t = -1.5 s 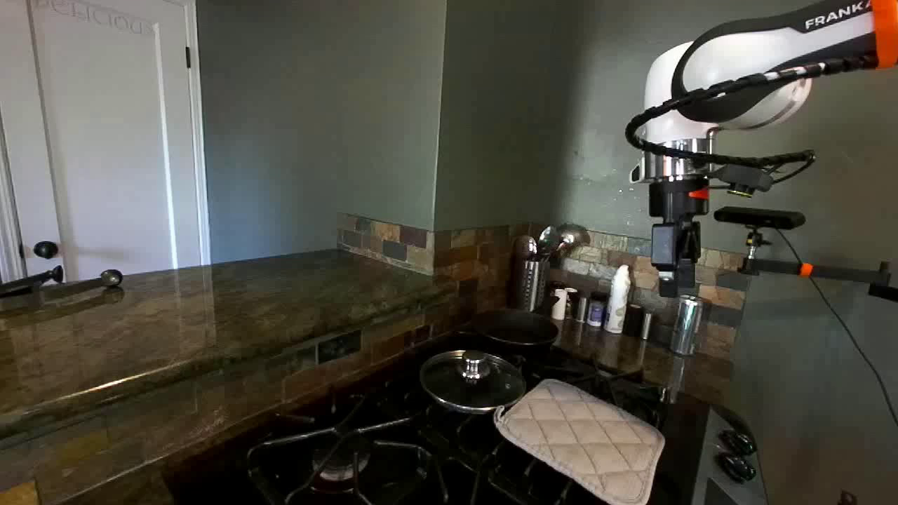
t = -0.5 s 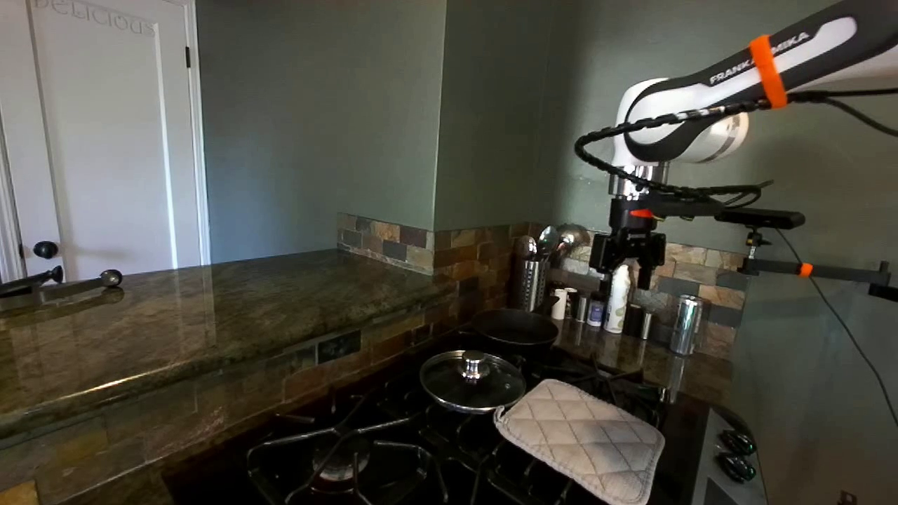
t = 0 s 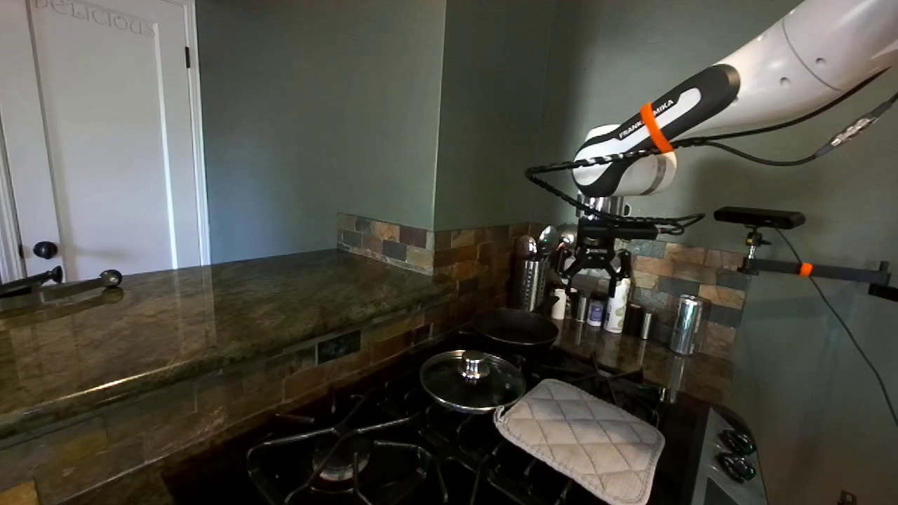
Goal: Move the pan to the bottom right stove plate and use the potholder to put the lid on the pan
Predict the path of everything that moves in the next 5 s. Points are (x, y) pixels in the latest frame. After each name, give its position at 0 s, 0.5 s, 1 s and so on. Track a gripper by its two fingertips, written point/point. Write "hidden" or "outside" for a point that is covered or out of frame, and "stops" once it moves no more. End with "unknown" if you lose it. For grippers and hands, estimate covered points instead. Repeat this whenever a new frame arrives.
gripper: (611, 297)/(571, 296) (591, 298)/(554, 293) (575, 302)/(541, 296) (572, 304)/(538, 298) (567, 312)/(533, 307) (566, 317)/(532, 312) (564, 314)/(531, 309) (557, 318)/(524, 312) (548, 320)/(523, 315) stops

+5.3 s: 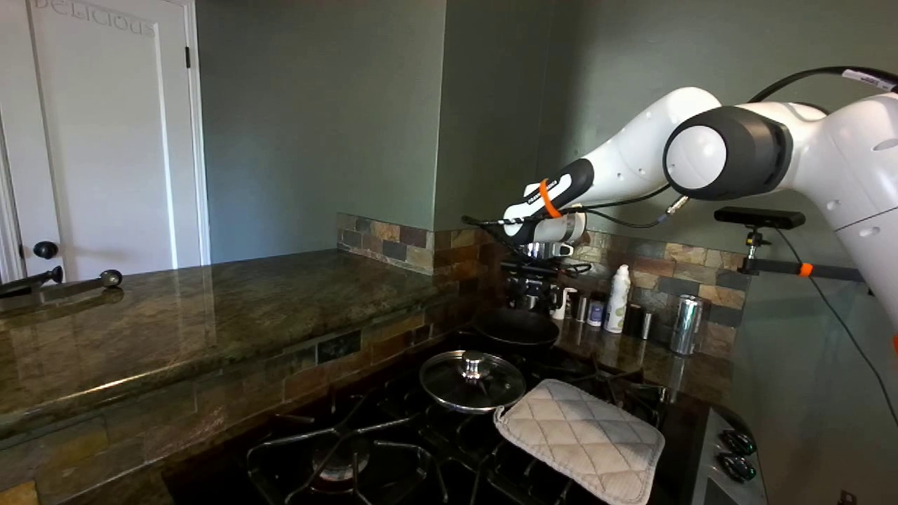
black frying pan: (515, 330) (515, 329) (516, 327) (516, 328) (516, 330) (516, 330) (516, 330) (516, 330) (517, 330) (522, 331) (536, 336)
gripper: (549, 322)/(519, 317) (542, 326)/(526, 323) (535, 328)/(533, 328) (543, 329)/(529, 326) (549, 327)/(523, 323) (544, 323)/(522, 319) (540, 323)/(522, 319) (546, 320)/(514, 314) (539, 324)/(522, 321) (541, 324)/(524, 321) (551, 326)/(533, 325)

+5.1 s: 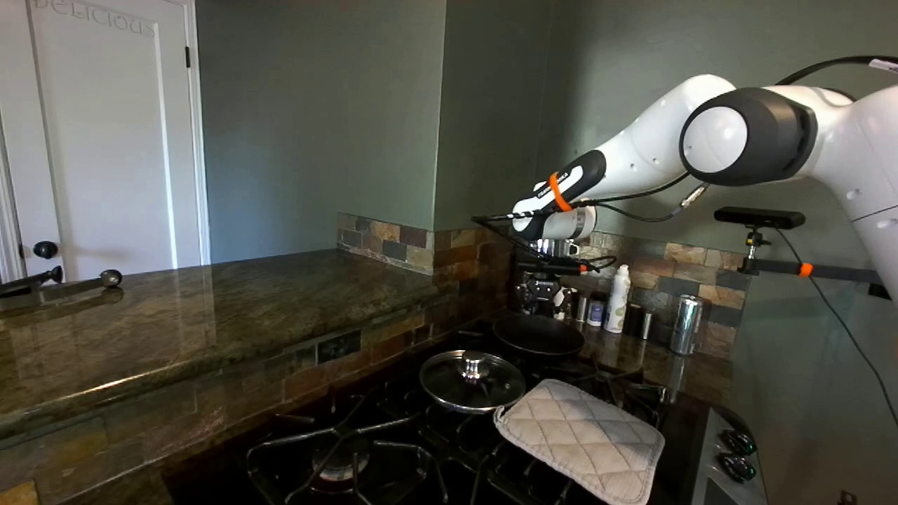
black frying pan: (537, 337) (556, 345) (574, 353) (587, 358) (594, 360) stops
gripper: (552, 327)/(534, 326) (561, 332)/(542, 330) (572, 337)/(553, 335) (583, 341)/(564, 340) (591, 345)/(571, 343) (592, 345)/(572, 343) (601, 336)/(564, 332) (602, 316)/(565, 312) (613, 327)/(575, 334) (616, 329)/(580, 339) (633, 353)/(599, 362)

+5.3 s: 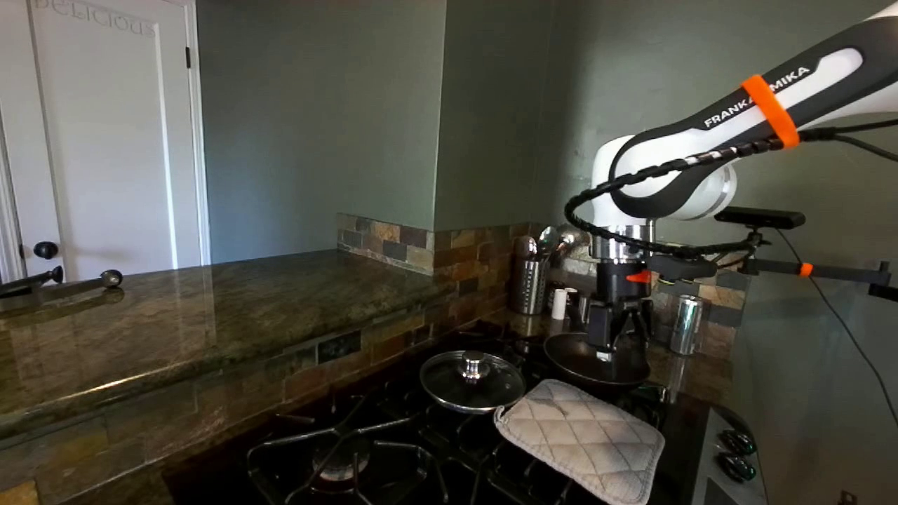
grey quilted potholder: (582, 439) (582, 439) (582, 439) (582, 439) (582, 438) (579, 435) (576, 433) (558, 414) (530, 377) (505, 352) (483, 351)
gripper: (639, 366)/(611, 378) (613, 377)/(594, 398) (605, 390)/(590, 418) (600, 405)/(581, 434) (597, 421)/(579, 444) (586, 428)/(581, 436) (585, 426)/(582, 429) (569, 398)/(567, 401) (543, 361)/(540, 363) (518, 332)/(516, 334) (497, 339)/(494, 341)

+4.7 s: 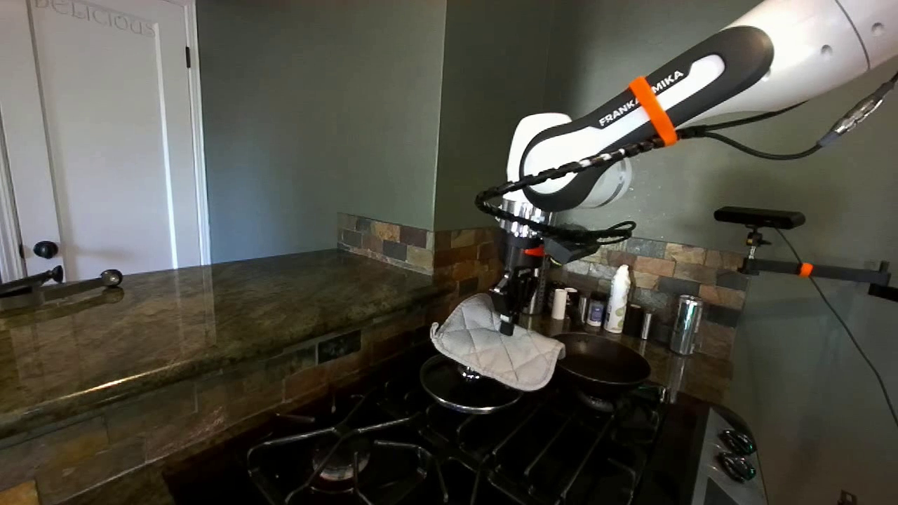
grey quilted potholder: (497, 345) (478, 353) (469, 361) stops
gripper: (510, 332)/(507, 334) (492, 342)/(489, 343) (484, 345)/(479, 348) (490, 338)/(470, 349) (488, 340)/(462, 355) (485, 351)/(459, 368) (483, 350)/(457, 368) (483, 351)/(457, 370) (482, 347)/(456, 366) stops

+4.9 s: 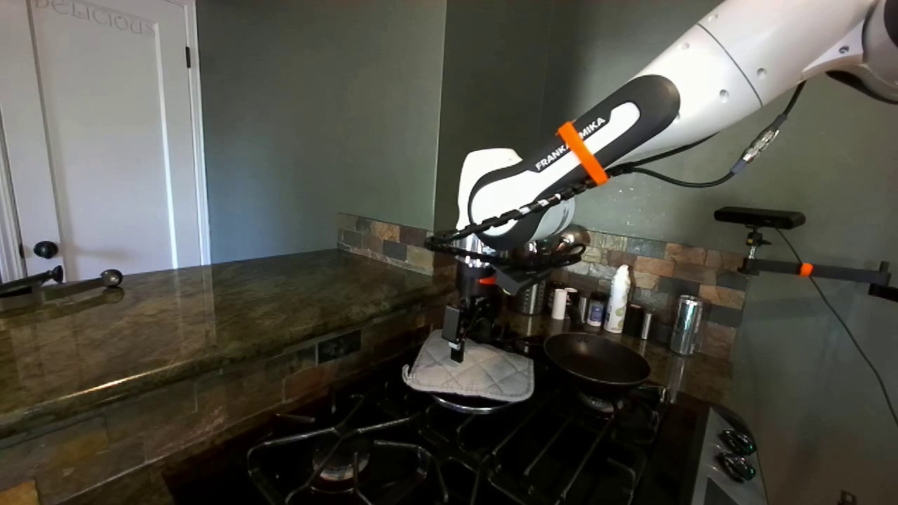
gripper: (485, 342)/(459, 361) (480, 348)/(455, 366) (477, 357)/(460, 370) (477, 356)/(460, 369) (487, 354)/(462, 373) (492, 354)/(467, 374) (491, 355)/(466, 375) (484, 361)/(468, 373) stops

